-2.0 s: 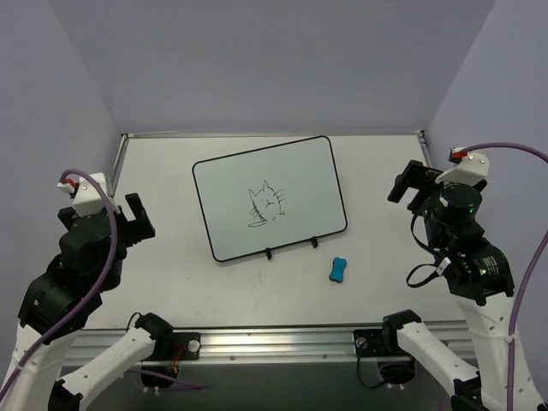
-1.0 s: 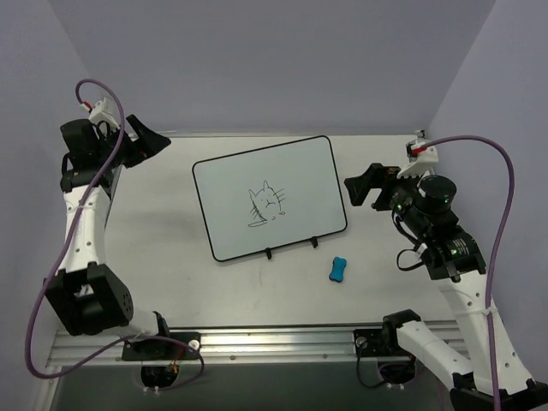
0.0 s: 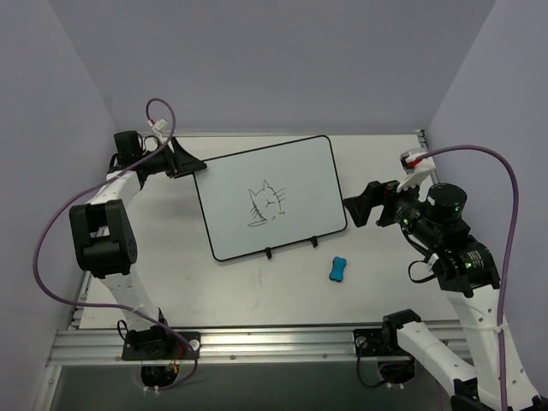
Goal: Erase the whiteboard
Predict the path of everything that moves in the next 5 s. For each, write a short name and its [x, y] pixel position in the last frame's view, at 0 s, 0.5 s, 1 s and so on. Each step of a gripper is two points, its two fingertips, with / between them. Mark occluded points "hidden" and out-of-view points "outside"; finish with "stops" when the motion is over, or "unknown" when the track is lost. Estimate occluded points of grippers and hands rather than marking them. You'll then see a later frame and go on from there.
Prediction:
left gripper: [201, 166]/[206, 166] [202, 169]/[206, 172] [203, 171]/[207, 174] stops
right gripper: [358, 225]/[380, 225] [356, 226]/[378, 228] [335, 251]/[357, 253] [321, 266]/[350, 272] [327, 266]/[346, 270] [327, 265]/[343, 268] [294, 214]/[307, 215] [249, 202]/[263, 202] [246, 192]/[260, 191] [268, 170]/[282, 170] [256, 210]/[270, 207]

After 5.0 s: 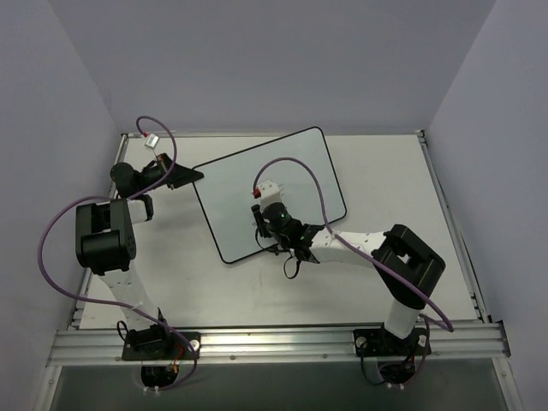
blue bone-shaped eraser: hidden hidden hidden [247, 226] hidden hidden [247, 221] [282, 194] hidden hidden hidden
right gripper: [255, 212]/[269, 210] [260, 213]/[273, 210] [290, 190]/[304, 190] [243, 229]/[256, 223] [272, 189]/[285, 188] [292, 168]/[306, 168] [245, 223]/[258, 217] [278, 195]/[292, 193] [245, 215]/[259, 211] [257, 194]/[271, 192] [281, 187]/[295, 187]

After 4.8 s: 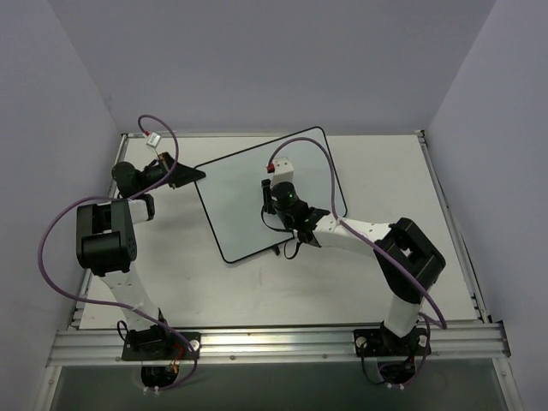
left gripper: [202, 172]/[205, 176] [203, 172]/[207, 176] [203, 172]/[207, 176] [203, 172]/[207, 176] [202, 172]/[207, 176] [199, 173]/[205, 176] [197, 173]/[203, 176] [190, 173]/[196, 173] [129, 167]/[153, 159] [60, 219]/[120, 205] [44, 240]/[115, 225]
right gripper: [265, 187]/[278, 186] [314, 187]/[328, 189] [363, 234]/[380, 240] [358, 235]/[380, 243] [354, 235]/[381, 245] [352, 234]/[381, 243] [351, 232]/[381, 241] [348, 229]/[379, 238] [358, 210]/[390, 220] [406, 217]/[431, 229] [422, 231]/[444, 244]

